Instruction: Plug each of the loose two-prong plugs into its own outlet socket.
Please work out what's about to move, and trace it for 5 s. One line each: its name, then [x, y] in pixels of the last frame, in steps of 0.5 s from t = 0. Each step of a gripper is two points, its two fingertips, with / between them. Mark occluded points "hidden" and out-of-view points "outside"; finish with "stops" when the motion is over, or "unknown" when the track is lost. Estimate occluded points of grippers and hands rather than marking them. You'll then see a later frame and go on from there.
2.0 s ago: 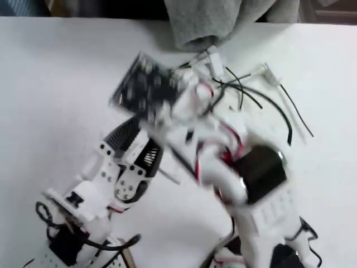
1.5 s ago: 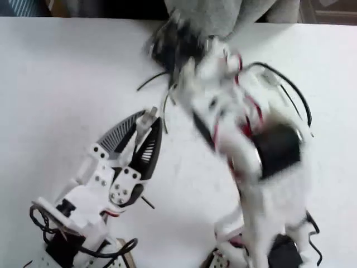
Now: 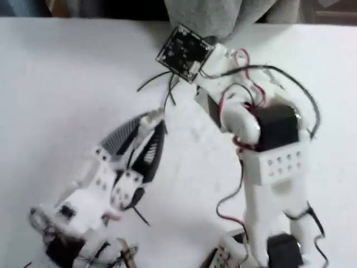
white two-prong plug with black cord: [136, 150] [133, 149] [134, 148] [135, 148] [135, 148] [135, 148] [138, 147] [135, 145] [126, 136] [127, 148] [130, 139]
left gripper: [150, 112]/[164, 119] [143, 111]/[157, 118] [145, 111]/[160, 118] [148, 110]/[163, 117] [148, 110]/[163, 118] [148, 111]/[163, 118] [150, 107]/[166, 114] [146, 109]/[160, 116] [133, 100]/[146, 104] [129, 102]/[140, 105] [123, 108]/[133, 112]
right gripper: [195, 84]/[201, 79] [166, 101]/[170, 95] [168, 111]/[172, 104] [172, 105]/[176, 97] [159, 95]/[164, 87] [146, 86]/[153, 76] [140, 90]/[147, 82] [185, 88]/[191, 82] [245, 92]/[251, 88] [288, 117]/[295, 116] [289, 138]/[297, 139]

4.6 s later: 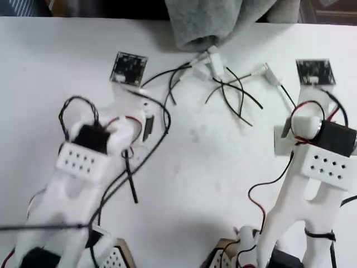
white two-prong plug with black cord: [128, 152] [131, 136] [134, 120] [152, 127] [163, 131] [163, 130] [158, 127] [165, 142] [175, 159] stops
left gripper: [128, 103]/[139, 106] [122, 109]/[132, 113] [116, 116]/[124, 120] [129, 128]/[136, 134] [137, 133]/[144, 140] [137, 134]/[144, 141] [132, 133]/[139, 140] [127, 133]/[143, 138] [121, 128]/[152, 130] [102, 122]/[145, 117] [100, 142]/[143, 151]
right gripper: [296, 123]/[303, 123] [287, 142]/[295, 143] [279, 162]/[287, 163] [277, 165]/[285, 166] [277, 166]/[284, 167] [277, 166]/[284, 167] [277, 166]/[284, 167] [277, 166]/[284, 167] [277, 166]/[284, 167] [274, 166]/[282, 167] [271, 166]/[278, 167]

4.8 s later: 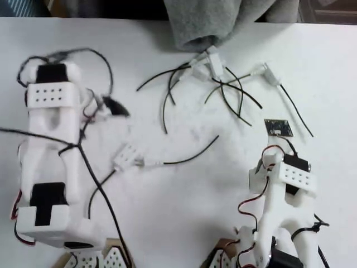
white two-prong plug with black cord: [174, 160] [174, 160] [174, 160] [174, 160] [175, 159] [178, 160] [184, 151] [195, 79] [159, 50] [109, 63] [60, 91]
left gripper: [84, 126]/[129, 115] [114, 151]/[143, 178] [128, 153]/[138, 192] [143, 156]/[148, 196] [147, 157]/[149, 176] [151, 157]/[151, 167] [158, 150]/[159, 159] [175, 98]/[184, 104] [158, 65]/[171, 68] [134, 89]/[144, 89] [95, 101]/[99, 94]

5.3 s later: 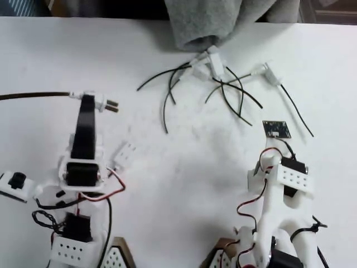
white two-prong plug with black cord: [53, 95] [50, 100] [51, 103] [70, 103] [86, 116] [107, 124] [111, 128] stops
left gripper: [89, 101]/[89, 95] [77, 100]/[74, 94] [72, 98]/[66, 92] [93, 97]/[84, 92] [108, 105]/[102, 102] [124, 110]/[117, 106] [123, 109]/[116, 104] [123, 109]/[116, 105] [124, 110]/[118, 105] stops
right gripper: [269, 168]/[277, 169] [269, 168]/[277, 169] [268, 167]/[276, 168] [254, 158]/[262, 158] [204, 131]/[213, 126] [148, 123]/[161, 112] [133, 106]/[148, 94] [133, 101]/[147, 89] [131, 100]/[143, 89] [128, 102]/[139, 92] [127, 104]/[136, 95]

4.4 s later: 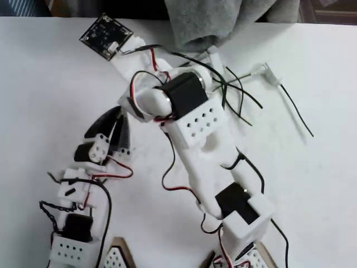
white two-prong plug with black cord: [113, 128] [113, 128] [113, 128] [112, 128] [112, 128] [112, 128] [113, 128] [114, 127] [117, 129] [112, 131] [104, 132]
left gripper: [126, 111]/[119, 106] [126, 111]/[119, 106] [126, 111]/[119, 106] [125, 110]/[118, 106] [124, 110]/[118, 106] [125, 111]/[119, 106] [126, 111]/[119, 107] [125, 111]/[119, 106] [128, 118]/[122, 114] [122, 119]/[121, 117] [114, 119]/[118, 119]
right gripper: [128, 102]/[139, 91] [127, 103]/[136, 95] [126, 105]/[133, 98] [125, 103]/[131, 97] [124, 103]/[130, 97] [125, 103]/[131, 97] [127, 103]/[133, 97] [126, 102]/[134, 95] [175, 94]/[184, 84] [212, 110]/[223, 103] [243, 133]/[256, 129]

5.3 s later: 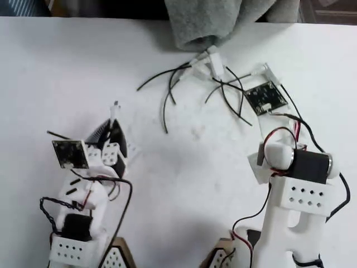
white two-prong plug with black cord: [99, 133] [93, 138] [84, 136] [88, 131] [82, 134] [75, 119] [66, 92] hidden [103, 100] [100, 113] [98, 123]
left gripper: [109, 118]/[117, 119] [104, 120]/[110, 119] [94, 118]/[101, 118] [93, 116]/[100, 118] [87, 121]/[95, 122] [81, 114]/[89, 115] [73, 100]/[81, 102] [70, 106]/[78, 106] [107, 114]/[115, 117] [107, 124]/[115, 127] [107, 131]/[115, 135]
right gripper: [262, 146]/[276, 145] [263, 148]/[276, 147] [262, 147]/[276, 146] [261, 149]/[274, 148] [258, 154]/[272, 153] [257, 157]/[270, 155] [257, 158]/[270, 156] [257, 158]/[270, 156] [254, 162]/[267, 160] stops

